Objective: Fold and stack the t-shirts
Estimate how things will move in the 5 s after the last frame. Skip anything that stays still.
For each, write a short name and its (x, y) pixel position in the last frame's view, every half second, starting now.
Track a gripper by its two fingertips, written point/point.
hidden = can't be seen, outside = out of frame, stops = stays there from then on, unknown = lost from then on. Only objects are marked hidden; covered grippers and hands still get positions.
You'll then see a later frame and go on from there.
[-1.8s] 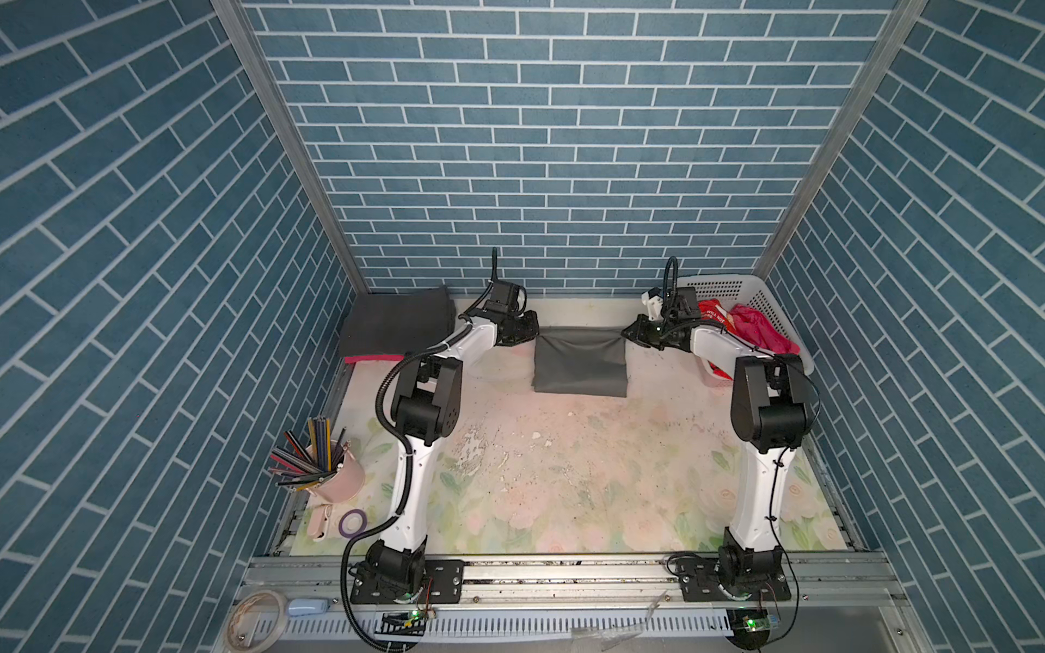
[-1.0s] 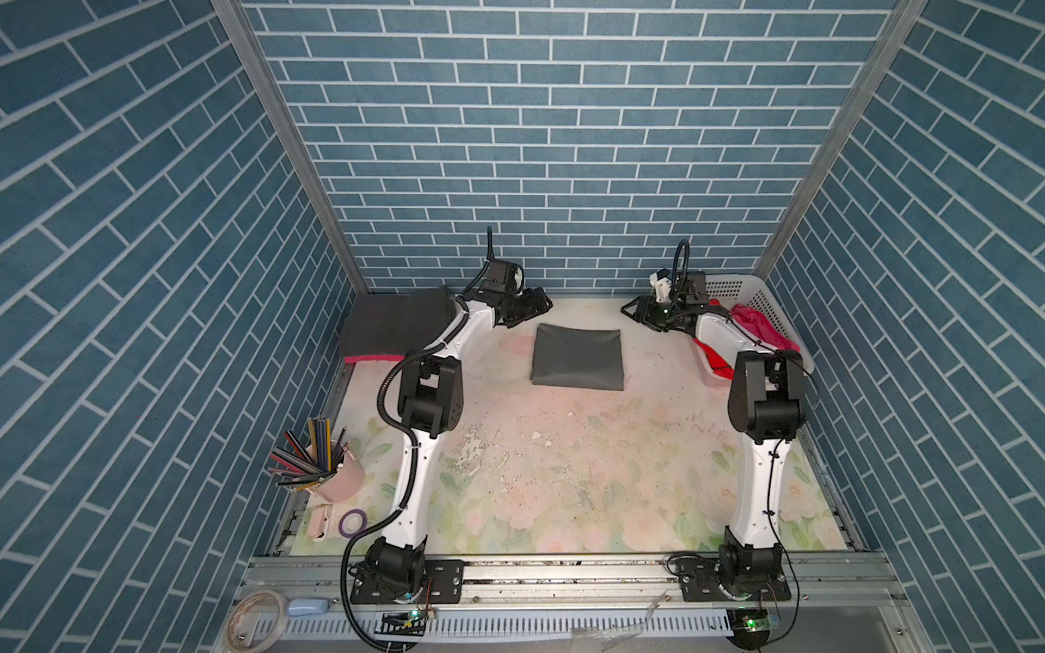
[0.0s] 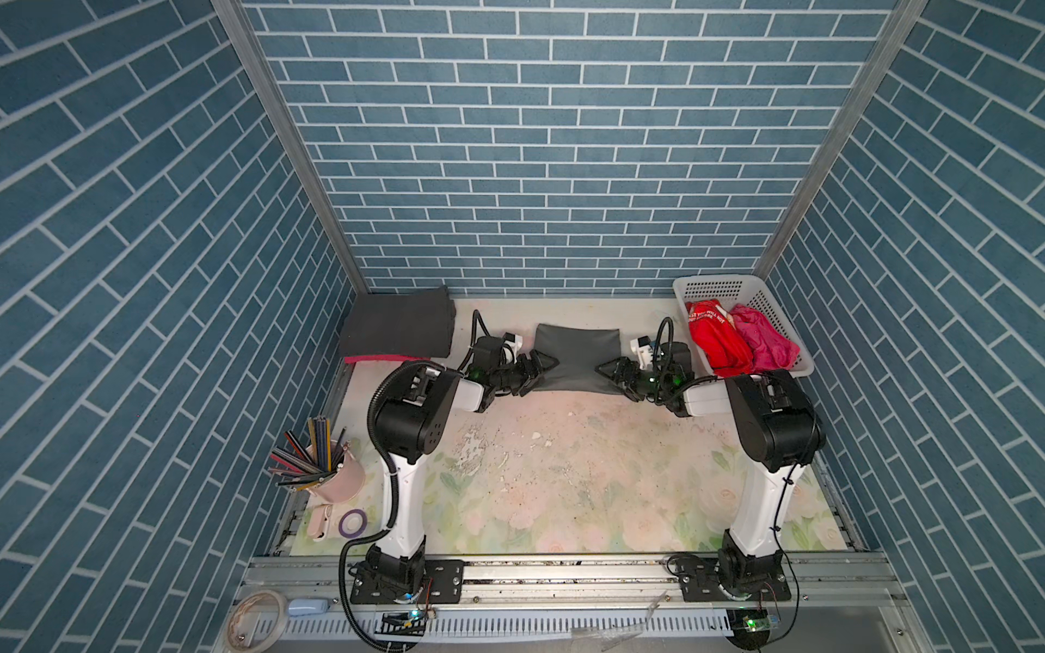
robot's left gripper: (544, 378)/(557, 362) (543, 377)/(557, 362) (543, 372)/(556, 355) (536, 375)/(549, 358) (538, 376)/(550, 360) (538, 376)/(550, 360) (538, 376)/(550, 360) (537, 376)/(550, 361) (516, 342)/(542, 332) (524, 353)/(552, 350) (542, 359)/(553, 358)
robot's right gripper: (598, 368)/(610, 383) (606, 367)/(620, 382) (577, 352)/(588, 366) (571, 366)/(581, 382) (598, 366)/(607, 383) (579, 334)/(586, 351) (561, 345)/(567, 365) (590, 340)/(596, 359) (621, 325)/(633, 339) (616, 355)/(633, 368) (616, 364)/(634, 377)

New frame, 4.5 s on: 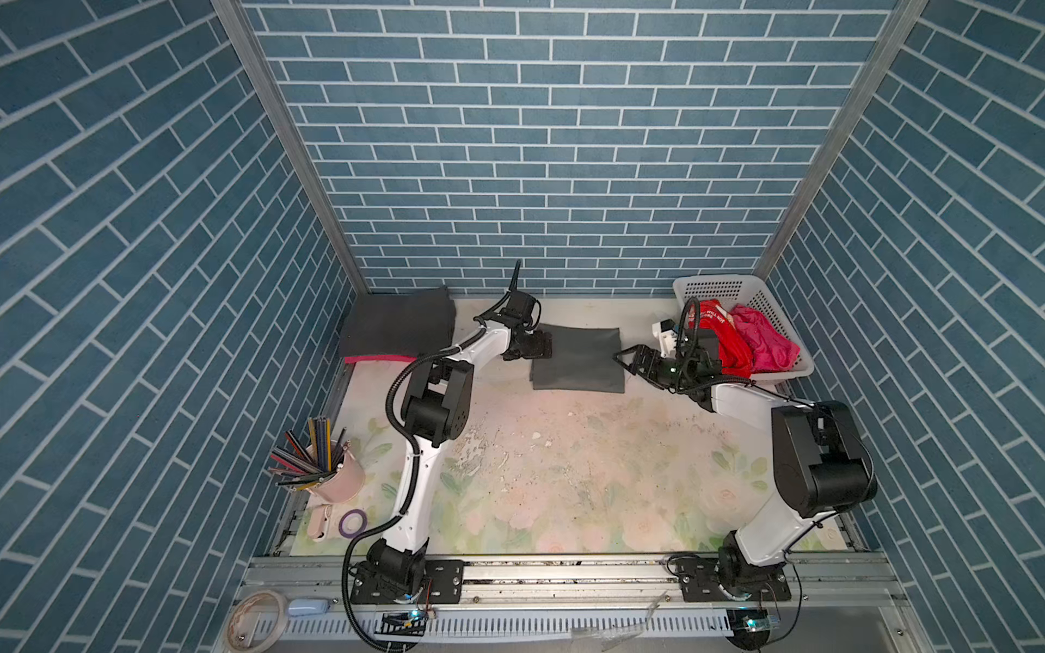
folded dark gray t-shirt: (578, 358) (565, 356) (551, 354) (531, 350) (486, 338) (440, 326) (421, 319) (409, 314) (401, 315) stops
robot's left gripper: (524, 353)/(552, 350) (542, 359)/(553, 358) (547, 354)/(549, 354) (507, 331)/(509, 332) (447, 308)/(448, 309) (416, 301)/(417, 301) (388, 291)/(390, 292) (374, 293)/(375, 293) (339, 285)/(373, 288) (362, 269)/(399, 267) (415, 352)/(451, 349)
robot's right gripper: (616, 355)/(633, 368) (616, 364)/(634, 377) (619, 361)/(637, 372) (586, 358)/(608, 362) (533, 357)/(555, 357) (519, 355)/(542, 355) (505, 342)/(529, 342) (501, 347)/(525, 348) (499, 365)/(524, 366) (568, 340)/(599, 338) (695, 364)/(735, 377)

